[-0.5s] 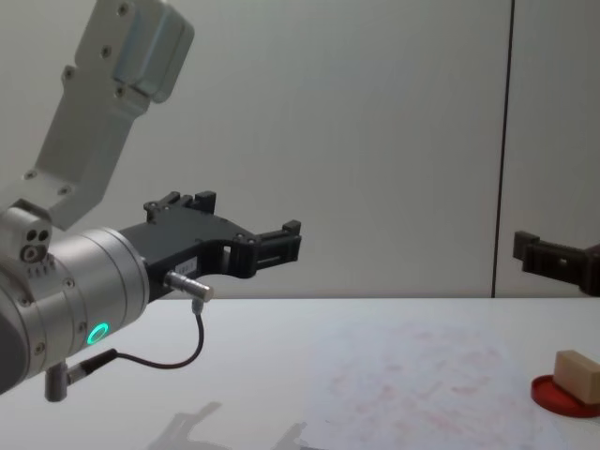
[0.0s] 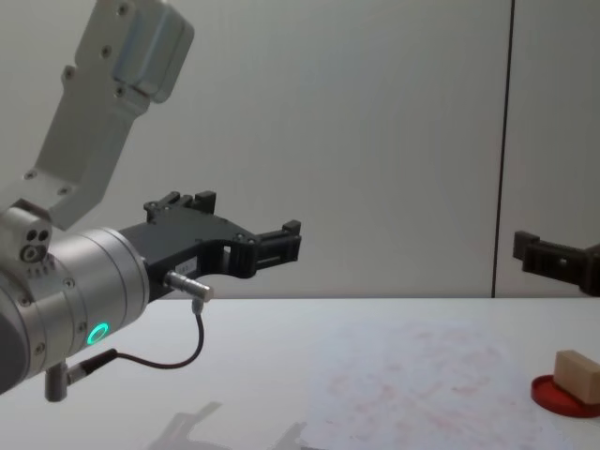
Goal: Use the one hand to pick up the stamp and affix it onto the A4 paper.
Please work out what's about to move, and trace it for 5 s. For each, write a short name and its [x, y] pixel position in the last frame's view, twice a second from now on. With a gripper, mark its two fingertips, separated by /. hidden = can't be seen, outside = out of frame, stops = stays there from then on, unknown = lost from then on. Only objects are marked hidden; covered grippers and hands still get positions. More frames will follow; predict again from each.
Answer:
wooden block stamp: [580, 377] [580, 377] [580, 377] [580, 377] [580, 377] [580, 377] [580, 377] [583, 371] [565, 341] [503, 306] [457, 342]
right gripper: [521, 245]/[598, 230] [533, 270]/[598, 254] [544, 295]/[598, 279] [556, 321]/[598, 304] [551, 348]/[598, 329] [550, 369]/[598, 349] [563, 379]/[598, 364] [578, 374]/[598, 367] [560, 343]/[588, 336] [500, 309]/[529, 303] [453, 346]/[481, 339]

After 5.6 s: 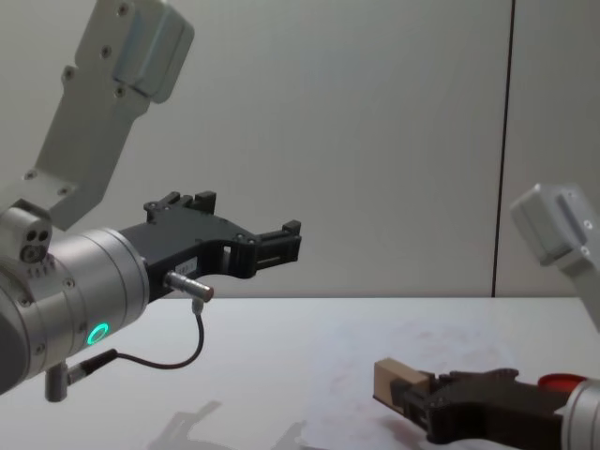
wooden block stamp: [400, 384] [401, 400] [403, 407] [407, 408] [424, 348] [473, 277] [537, 287] [575, 321] [594, 351] [595, 373] [594, 376]
right gripper: [397, 391]/[425, 382] [397, 406]/[425, 397] [400, 413]/[428, 404] [403, 416]/[431, 406] [420, 356]/[449, 348] [470, 282]/[499, 276] [533, 292]/[561, 286] [571, 325]/[589, 318] [591, 354]/[598, 347] [580, 369]/[598, 356] [564, 351]/[598, 333]

